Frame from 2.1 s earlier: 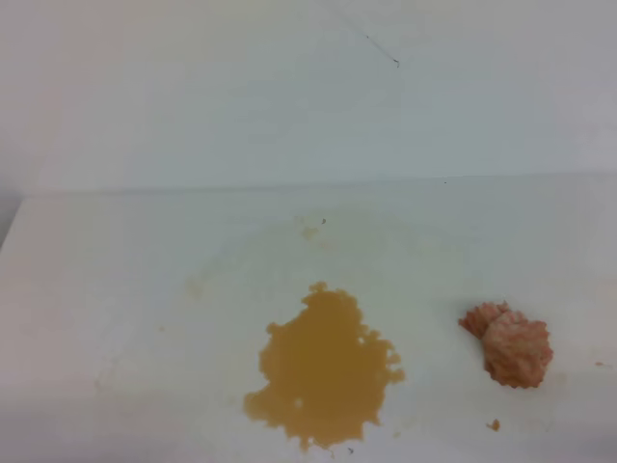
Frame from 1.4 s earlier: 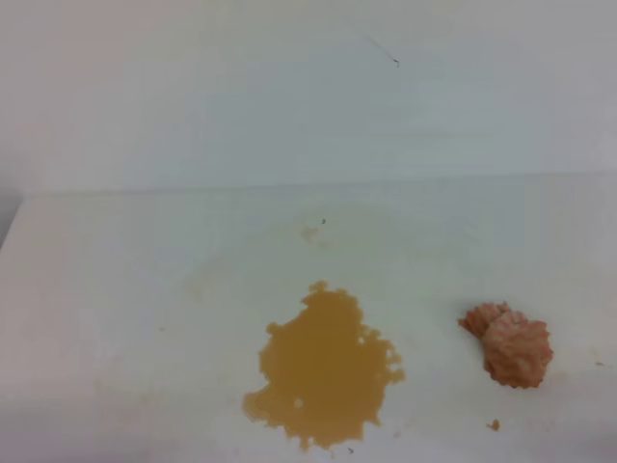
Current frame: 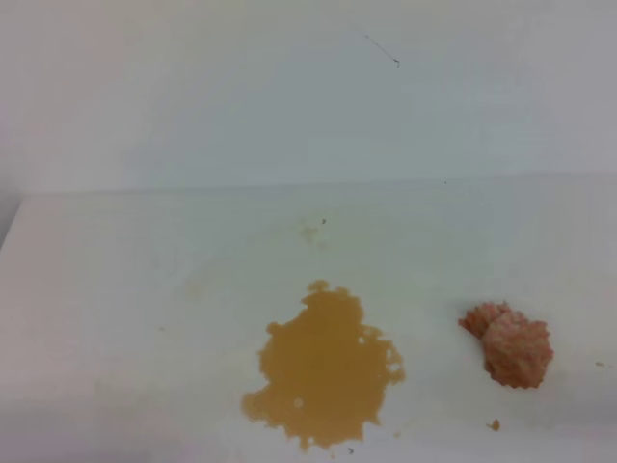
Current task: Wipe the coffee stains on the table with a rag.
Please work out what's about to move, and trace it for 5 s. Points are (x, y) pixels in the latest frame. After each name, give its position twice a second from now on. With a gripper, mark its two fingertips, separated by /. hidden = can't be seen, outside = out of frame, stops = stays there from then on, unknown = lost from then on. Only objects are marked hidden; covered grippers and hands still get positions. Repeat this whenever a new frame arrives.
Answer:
pinkish-orange rag: (511, 344) (511, 344) (511, 344) (511, 344) (511, 344) (512, 347) (512, 347) (498, 328) (405, 328) (296, 360) (306, 349)
robot's right gripper: outside outside outside outside (609, 294)/outside (496, 307)/(540, 276) (496, 351)/(537, 319) (501, 341)/(525, 323) (409, 292)/(427, 278) (267, 391)/(284, 370) (278, 401)/(294, 381)

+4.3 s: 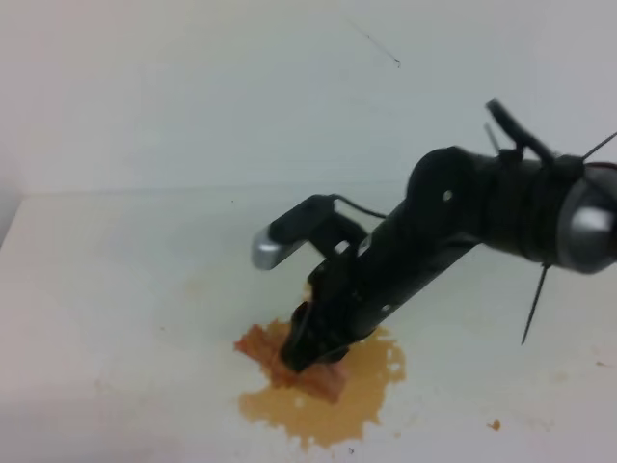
pinkish-orange rag: (292, 364) (302, 353) (312, 343) (299, 335) (250, 350) (295, 320) (337, 308) (351, 333) (356, 355) (355, 365) (354, 365)
robot's right gripper: (306, 344)/(324, 325) (266, 422)/(283, 400) (306, 349)/(323, 333) (289, 316)/(306, 302) (233, 344)/(250, 327) (297, 308)/(314, 296) (342, 263)/(359, 253) (340, 260)/(353, 245) (325, 379)/(338, 352) (331, 360)/(351, 316) (336, 369)/(353, 330)

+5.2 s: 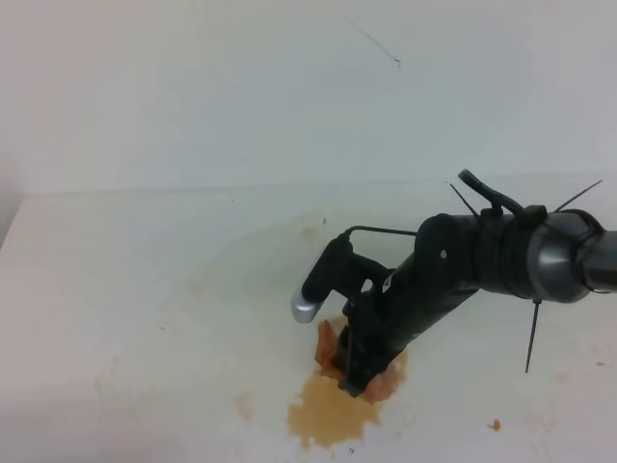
pinkish-orange rag: (357, 364) (336, 403) (316, 442) (324, 401) (331, 360) (346, 335) (366, 322) (409, 309) (451, 302) (492, 295) (486, 315)
robot's right gripper: (337, 354)/(348, 328) (295, 372)/(303, 353) (309, 441)/(314, 422) (379, 368)/(386, 353) (383, 327)/(391, 315) (281, 398)/(288, 382) (350, 345)/(359, 333) (418, 297)/(429, 289) (442, 248)/(455, 239) (494, 264)/(511, 253) (484, 271)/(523, 244)

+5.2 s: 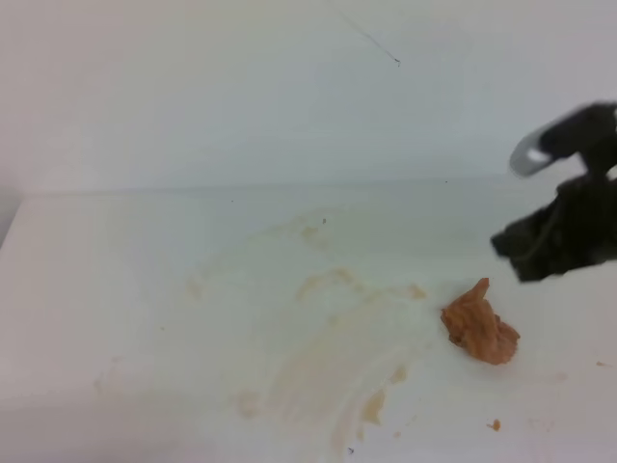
robot's right gripper: (496, 229)/(525, 208) (529, 128)/(530, 128) outside outside outside outside outside outside stops

